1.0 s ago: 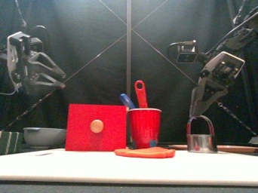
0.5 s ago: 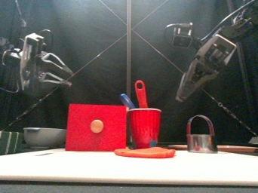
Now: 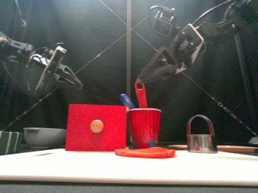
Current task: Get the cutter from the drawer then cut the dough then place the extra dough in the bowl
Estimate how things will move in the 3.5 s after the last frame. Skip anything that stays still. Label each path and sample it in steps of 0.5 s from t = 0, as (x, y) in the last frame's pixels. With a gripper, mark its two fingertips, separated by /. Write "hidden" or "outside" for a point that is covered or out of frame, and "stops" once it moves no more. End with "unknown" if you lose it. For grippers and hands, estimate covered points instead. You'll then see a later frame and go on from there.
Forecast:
robot's left gripper: (75, 88)/(81, 79) (86, 95)/(89, 92) (98, 114)/(101, 111) (97, 116)/(100, 114) (95, 116)/(99, 114) (94, 117)/(97, 115) stops
robot's right gripper: (145, 69)/(142, 77) (111, 80)/(111, 81) (98, 107)/(98, 108) (87, 114)/(87, 114) (88, 117)/(88, 117) (82, 117)/(83, 117) (77, 120)/(78, 120) (73, 121)/(73, 121)

